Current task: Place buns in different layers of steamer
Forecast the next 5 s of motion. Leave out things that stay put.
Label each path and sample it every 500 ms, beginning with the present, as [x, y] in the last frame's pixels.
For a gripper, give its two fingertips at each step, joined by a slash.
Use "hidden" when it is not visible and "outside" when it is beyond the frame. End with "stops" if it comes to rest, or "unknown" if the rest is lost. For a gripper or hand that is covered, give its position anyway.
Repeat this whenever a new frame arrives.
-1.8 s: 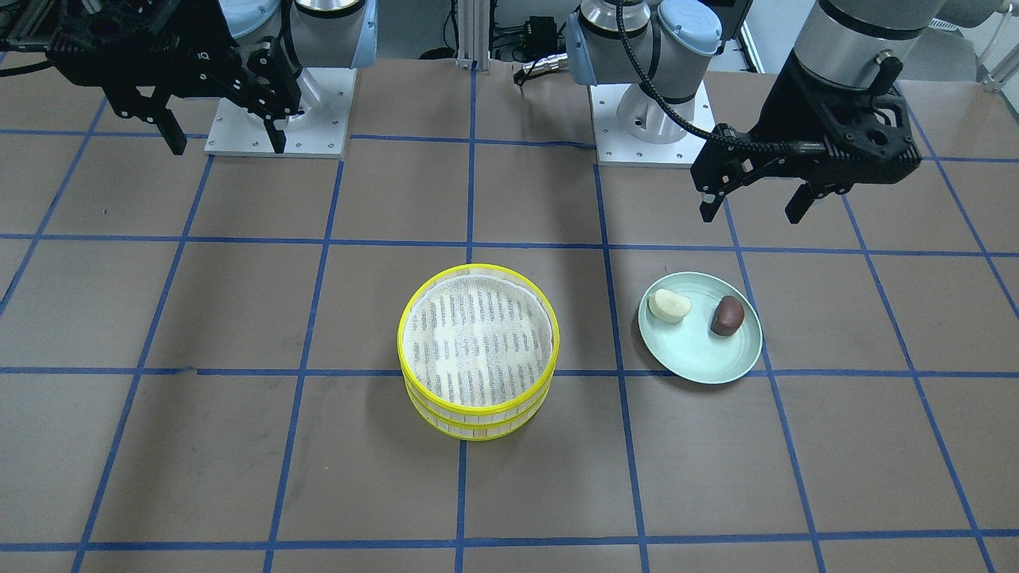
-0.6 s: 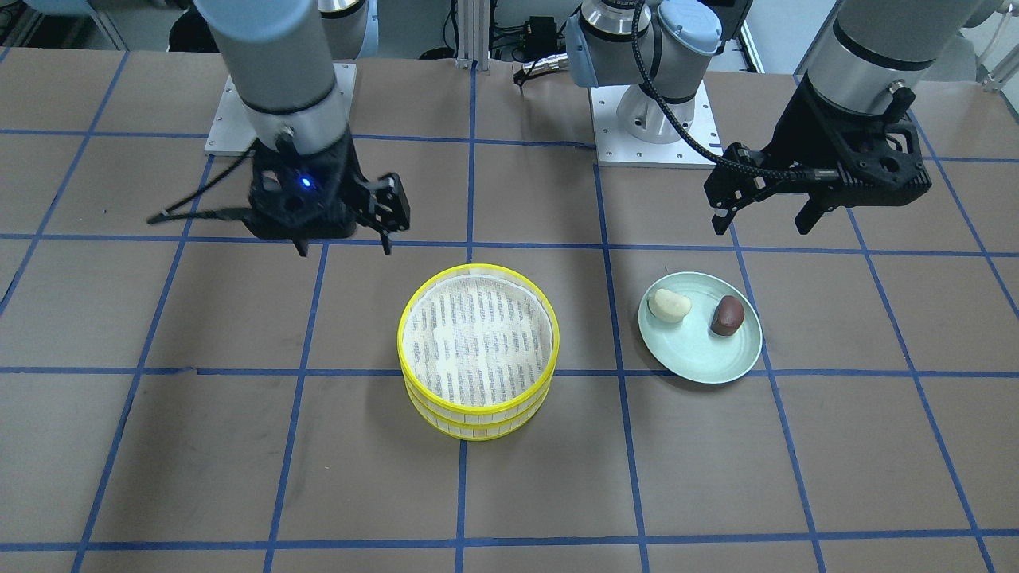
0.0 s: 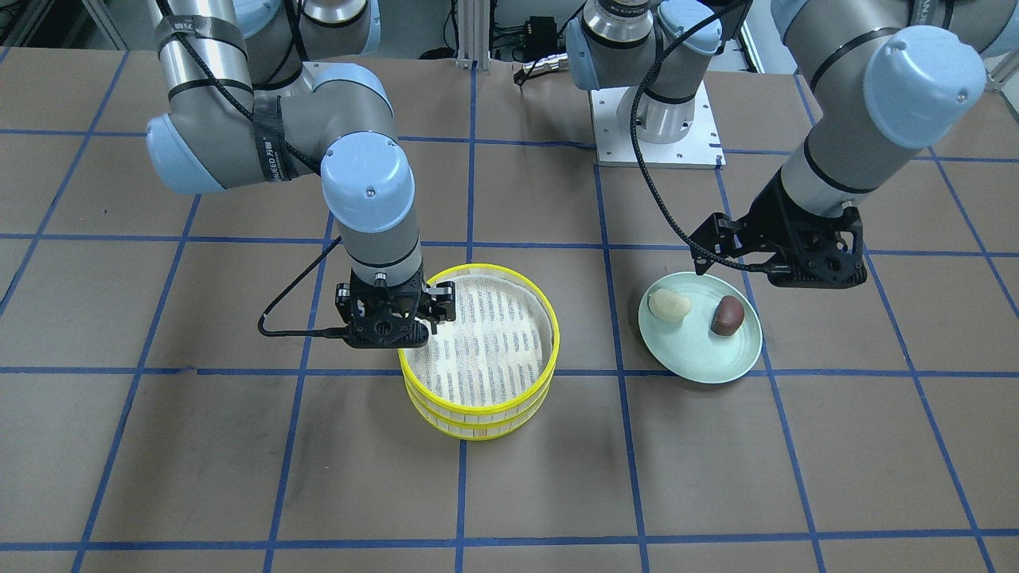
yellow-rimmed steamer tier: [478, 344] [443, 308] [407, 272] [367, 239] [323, 208] [279, 177] [267, 169] [267, 169] [267, 169] [261, 178] [289, 212]
white bun: [669, 304] [669, 304] [669, 304] [674, 305] [683, 308] [693, 311] hidden hidden hidden hidden [447, 385]
robot's left gripper: [766, 272]/[701, 270] [732, 292]/[674, 290] [708, 297]/[655, 295] [693, 303]/[645, 301] [678, 303]/[656, 302] [694, 311]/[688, 311] [710, 317]/[706, 318] [616, 334]/[612, 335] [524, 348]/[518, 349] [513, 343]/[480, 351] [630, 353]/[573, 363]
robot's right gripper: [434, 328]/[374, 329] [405, 335]/[395, 335] [360, 294]/[353, 294] [234, 208]/[227, 208] [174, 169]/[167, 169] [172, 161]/[165, 161] [172, 162]/[164, 162] [171, 162]/[164, 161] [172, 161]/[164, 160] [172, 160]/[165, 160] [168, 216]/[160, 216]

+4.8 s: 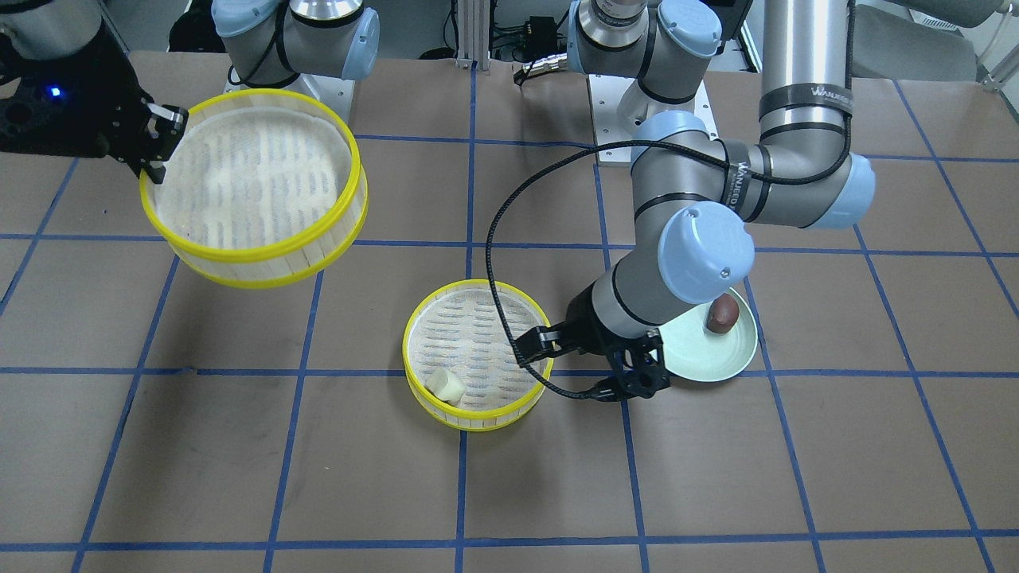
yellow-rimmed steamer tier: [255, 188] [362, 263] [462, 333] [472, 335] [481, 336] [488, 339] [489, 341] [481, 336] stops
brown bun: [723, 314] [723, 314] [723, 313] [721, 312] [719, 311] [720, 315] [726, 322] [722, 304] [653, 302] [584, 300] [549, 306]
robot's left gripper: [580, 349]/[525, 362] [724, 342]/[665, 346] [764, 321]/[707, 313] [761, 312]/[707, 301] [752, 321]/[702, 310] [721, 320]/[710, 318] [738, 326]/[730, 325] [731, 312]/[726, 312] [671, 302]/[667, 303] [589, 302]/[585, 304] [546, 318]/[542, 320]
robot's right gripper: [160, 183]/[153, 183] [270, 283]/[263, 282] [382, 325]/[376, 325] [403, 339]/[397, 338] [408, 334]/[402, 334] [412, 339]/[407, 339] [410, 343]/[405, 342] [405, 339]/[400, 339] [418, 334]/[413, 334] [414, 336]/[408, 337] [409, 340]/[404, 340]

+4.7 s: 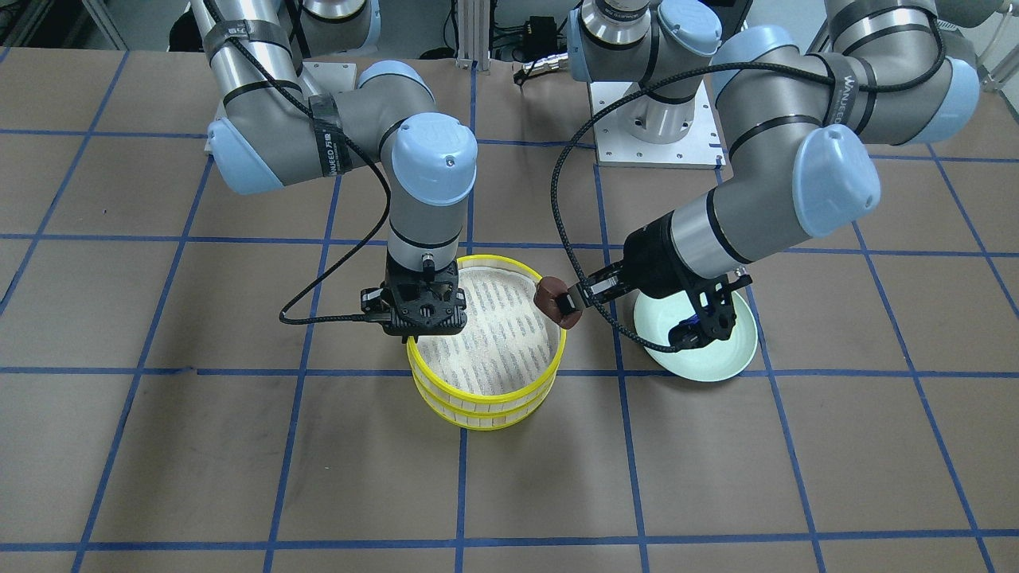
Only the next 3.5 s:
brown bun: [556, 299] [545, 310] [534, 321] [525, 330] stops
robot's left gripper: [567, 305]/[563, 307] [533, 323]/[529, 325] [526, 314]/[501, 329] [594, 314]/[544, 338] [716, 295]/[649, 301] [791, 236]/[711, 234] [783, 194]/[702, 190] [778, 191]/[697, 185]
robot's right gripper: [411, 339]/[405, 339] [408, 339]/[400, 340] [379, 295]/[305, 298] [314, 171]/[224, 168] [311, 150]/[221, 147] stops

